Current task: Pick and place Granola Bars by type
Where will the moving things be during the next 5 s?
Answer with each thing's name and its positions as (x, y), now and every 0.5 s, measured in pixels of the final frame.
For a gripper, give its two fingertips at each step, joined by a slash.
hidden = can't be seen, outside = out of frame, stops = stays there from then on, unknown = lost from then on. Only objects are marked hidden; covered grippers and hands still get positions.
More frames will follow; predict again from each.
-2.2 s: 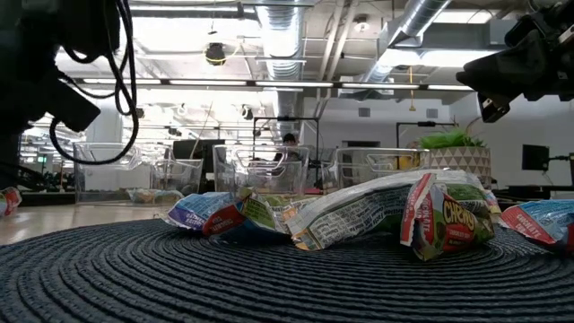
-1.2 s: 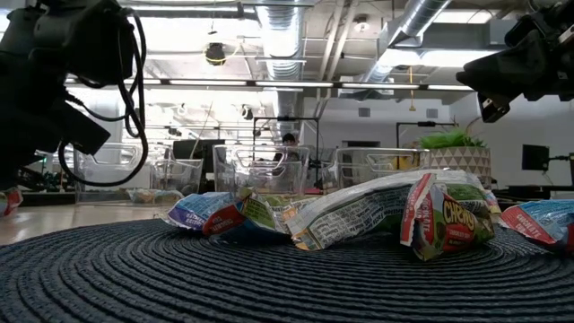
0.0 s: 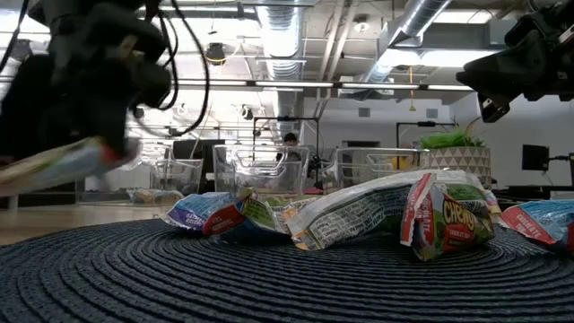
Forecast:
green Chewy granola bar: (59, 168) (171, 91) (260, 35) (254, 61) (248, 88) (247, 92) (254, 109) (260, 122) (262, 134) (257, 164) (262, 177)
robot's left gripper: (122, 160)/(126, 155) (247, 57)/(249, 50) (266, 18)/(266, 11) (265, 38)/(265, 32) (250, 67)/(252, 64) (249, 75)/(250, 72) (270, 92)/(271, 91) (278, 116)/(279, 115) (280, 120)/(281, 120) (277, 156)/(277, 156) (279, 162)/(280, 162)

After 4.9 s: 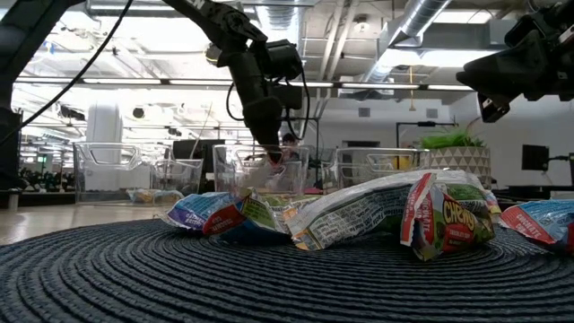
green Chewy granola bar: (261, 175) (265, 187) (265, 189) (266, 191) (266, 193) stops
white granola bar with orange ends: (386, 208) (386, 208) (386, 208) (386, 208) (386, 208) (386, 208) (386, 208) (386, 208) (386, 208) (386, 208) (400, 209)
green and red Chewy granola bar: (448, 216) (448, 216) (448, 216) (448, 216) (448, 216) (448, 216) (448, 216) (448, 216) (448, 216) (448, 216) (464, 218)
robot's left gripper: (279, 162)/(280, 162) (278, 162)/(279, 162) (278, 139)/(280, 139) (280, 86)/(285, 80) (279, 52)/(283, 42) (269, 53)/(269, 40) (240, 66)/(246, 49) (261, 70)/(275, 49) (279, 103)/(309, 62) (271, 169)/(313, 131) (270, 232)/(310, 217)

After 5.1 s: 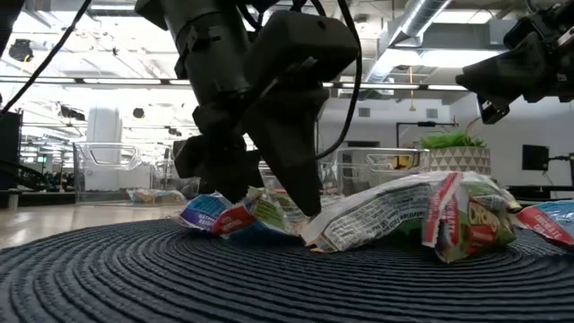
red, blue and green granola bar: (269, 217) (266, 217) (262, 214) (306, 177) (402, 76) hidden (403, 37) (334, 86) (280, 109) (270, 121) (264, 147)
green and red Chewy granola bar: (468, 218) (460, 217) (473, 219) (491, 221) stops
robot's left gripper: (269, 233)/(309, 219) (267, 234)/(300, 223) (271, 234)/(284, 230) (318, 198)/(324, 195) (441, 46)/(447, 38) outside (405, 47)/(409, 42) (326, 95)/(328, 94) (283, 111)/(284, 111) (271, 118)/(272, 118) (263, 156)/(262, 156)

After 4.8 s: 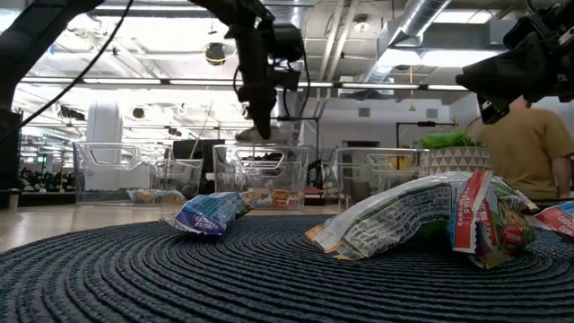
red, blue and green granola bar: (265, 135) (264, 165) (266, 174) (267, 181) (267, 186) stops
robot's left gripper: (267, 139)/(267, 139) (266, 169)/(265, 170) (271, 181)/(270, 182) (270, 181)/(270, 182) (270, 181)/(269, 182) (271, 166)/(269, 168) (283, 117)/(285, 118) (293, 90)/(295, 86) (311, 72)/(314, 65) (332, 31)/(339, 18) outside

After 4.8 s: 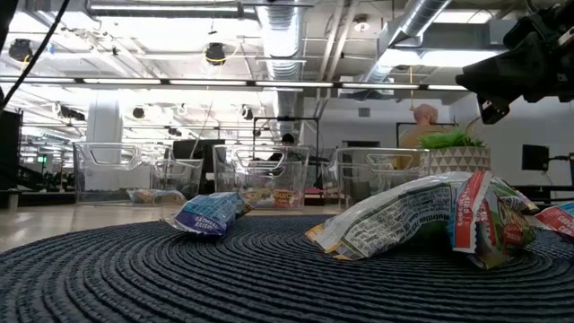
robot's left gripper: outside outside outside (397, 80)/(432, 33) (393, 175)/(438, 153) (381, 241)/(424, 247) (384, 235)/(412, 244) (413, 219)/(427, 220) (522, 52)/(551, 32) outside (446, 1)/outside

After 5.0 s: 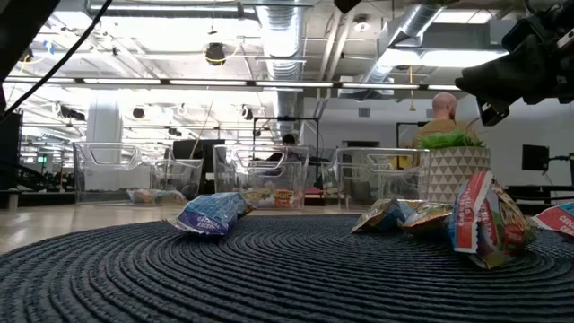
white granola bar with orange ends: hidden (402, 37) (387, 50) (351, 86) (252, 95) (178, 103) (145, 110) (148, 113) (151, 116) (154, 119) (151, 124)
robot's left gripper: (446, 1)/outside (388, 48)/(396, 43) (377, 63)/(384, 60) (339, 94)/(345, 92) (240, 104)/(242, 102) (163, 110)/(163, 108) (133, 118)/(132, 115) (139, 120)/(140, 118) (153, 122)/(158, 121) (149, 122)/(157, 120) (145, 122)/(152, 119)

